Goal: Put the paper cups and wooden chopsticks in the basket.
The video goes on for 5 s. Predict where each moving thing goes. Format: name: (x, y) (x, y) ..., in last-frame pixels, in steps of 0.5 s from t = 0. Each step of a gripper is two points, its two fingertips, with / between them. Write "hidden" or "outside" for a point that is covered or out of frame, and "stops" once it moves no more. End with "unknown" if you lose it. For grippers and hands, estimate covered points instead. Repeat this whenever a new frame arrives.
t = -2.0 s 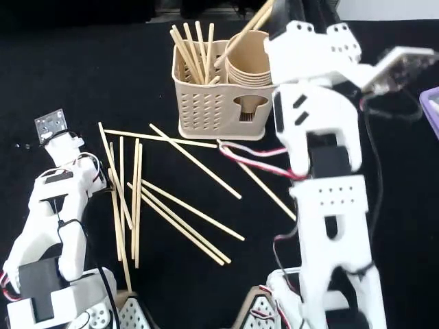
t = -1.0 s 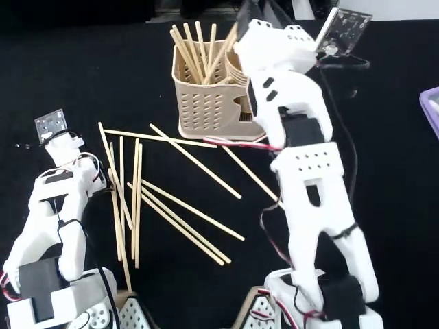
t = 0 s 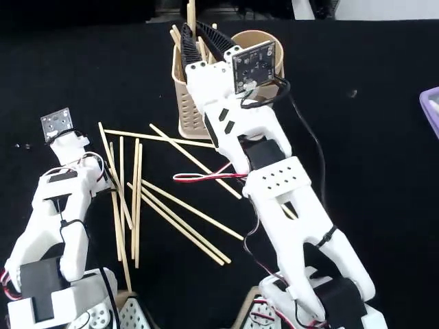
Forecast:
wooden chopstick: (194, 47) (189, 47) (187, 69) (191, 72) stops
wooden chopstick: (193, 45) (190, 55) (188, 71) stops
right gripper: (186, 23)/(196, 21) (181, 33)/(191, 30) (182, 33)/(198, 25) (184, 61)/(201, 52) (196, 149)/(212, 138) (189, 183)/(209, 171) (194, 209)/(213, 195) (176, 240)/(194, 217) (187, 245)/(204, 223) (193, 249)/(209, 226) (195, 250)/(209, 229)

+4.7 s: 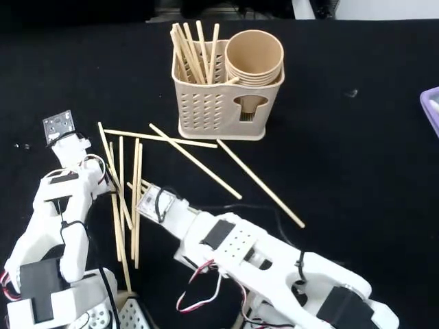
wooden chopstick: (184, 223) (184, 223) (180, 224) (199, 207) (227, 186) (205, 201) (198, 205) (202, 202) (204, 200) (201, 204) (198, 207)
wooden chopstick: (176, 224) (176, 224) (174, 227) (177, 229) (185, 226) stops
wooden chopstick: (135, 199) (135, 199) (132, 204) (126, 211) stops
wooden chopstick: (139, 206) (139, 206) (136, 211) (132, 218) stops
right gripper: (193, 249)/(209, 226) (196, 250)/(210, 230) (196, 249)/(206, 235) (216, 227)/(222, 219) (242, 203)/(248, 196) (224, 218)/(231, 211) (216, 223)/(225, 214) (216, 221)/(227, 210) (216, 220)/(229, 207) (218, 221)/(229, 209) (219, 223)/(230, 211)

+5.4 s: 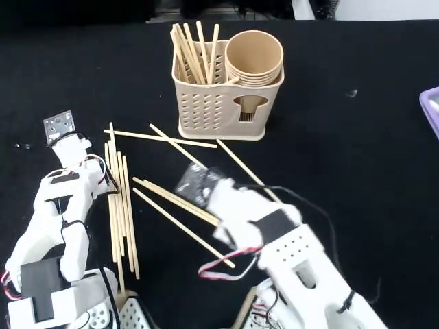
wooden chopstick: (188, 206) (188, 205) (188, 205) (188, 204) (188, 204) (188, 204) (188, 205) (186, 208) (186, 208) (188, 197) (190, 184)
wooden chopstick: (195, 210) (197, 207) (199, 203) (201, 200) (201, 200) (201, 199) (200, 200) (197, 207) (197, 207) (199, 199) (201, 189)
right gripper: (221, 224)/(230, 212) (221, 220)/(231, 207) (221, 215)/(232, 202) (221, 210)/(233, 196) (216, 213)/(228, 198) (211, 216)/(223, 200) (207, 219)/(217, 204) (205, 219)/(210, 210) (202, 218)/(206, 209) (204, 210)/(209, 203) (208, 202)/(214, 195)

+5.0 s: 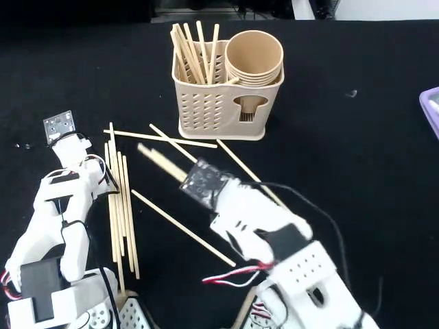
wooden chopstick: (190, 184) (225, 120) (259, 57) (238, 38) (214, 40) (206, 54) (198, 68) stops
wooden chopstick: (201, 189) (232, 120) (263, 50) (239, 33) (212, 40) (202, 64) (193, 88) (190, 93) stops
wooden chopstick: (118, 180) (118, 180) (118, 180) (118, 180) (118, 180) (118, 180) (118, 180) (118, 180) (118, 180) (121, 179) (127, 179)
wooden chopstick: (110, 202) (110, 202) (110, 202) (110, 202) (110, 202) (110, 202) (110, 202) (110, 202) (110, 202) (114, 203) (119, 205)
left gripper: (84, 197)/(92, 195) (84, 197)/(92, 195) (84, 197)/(92, 195) (84, 197)/(92, 195) (84, 197)/(92, 195) (84, 197)/(92, 195) (84, 197)/(92, 195) (83, 197)/(93, 195) (83, 197)/(94, 195) (86, 198)/(103, 196) (91, 198)/(117, 196)
right gripper: (208, 202)/(214, 195) (230, 130)/(240, 127) (252, 59)/(266, 59) (232, 33)/(245, 34) (209, 28)/(223, 27) (198, 37)/(218, 32) (187, 47)/(212, 36) (185, 108)/(209, 95) (184, 182)/(206, 167) (186, 215)/(207, 199) (189, 221)/(210, 204)

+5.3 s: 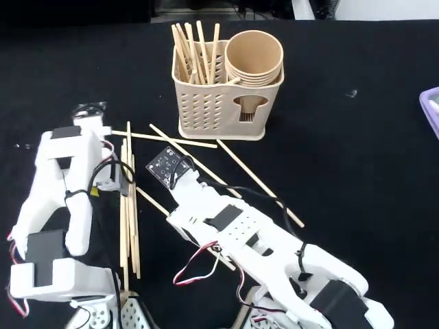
wooden chopstick: (122, 206) (117, 206) (112, 207) (106, 207) (109, 207) (111, 207) (111, 207) (107, 207) (104, 208) (96, 208) (81, 208)
wooden chopstick: (124, 231) (121, 232) (117, 232) (114, 233) (116, 233) (118, 233) (117, 233) (115, 233) (114, 233) (106, 232) (89, 229)
wooden chopstick: (126, 197) (121, 198) (117, 198) stops
wooden chopstick: (131, 212) (127, 211) (123, 210) (119, 208) (121, 208) stops
left gripper: (94, 198)/(126, 197) (86, 197)/(118, 194) (79, 196)/(109, 192) (71, 195)/(100, 189) (79, 194)/(107, 191) (86, 194)/(114, 192) (89, 195)/(118, 193) (85, 195)/(114, 193) (80, 197)/(109, 193) (77, 196)/(101, 193) (77, 192)/(88, 191)

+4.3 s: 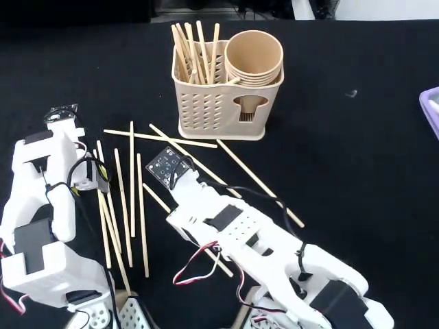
wooden chopstick: (102, 208) (87, 208) (78, 208) (76, 207) (81, 207) (85, 206) (84, 204) (58, 180) (43, 124) (85, 51) (109, 14)
wooden chopstick: (112, 233) (95, 230) (87, 229) (87, 229) (93, 228) (91, 227) (82, 225) (58, 202) (54, 143) (99, 73) (121, 28)
left gripper: (77, 197)/(106, 193) (77, 193)/(93, 191) (74, 181)/(83, 180) (71, 172)/(82, 171) (76, 186)/(96, 184) (80, 196)/(99, 193) (82, 195)/(90, 195) (54, 159)/(62, 159) (28, 105)/(38, 102) (70, 40)/(82, 36) (85, 5)/(98, 4)

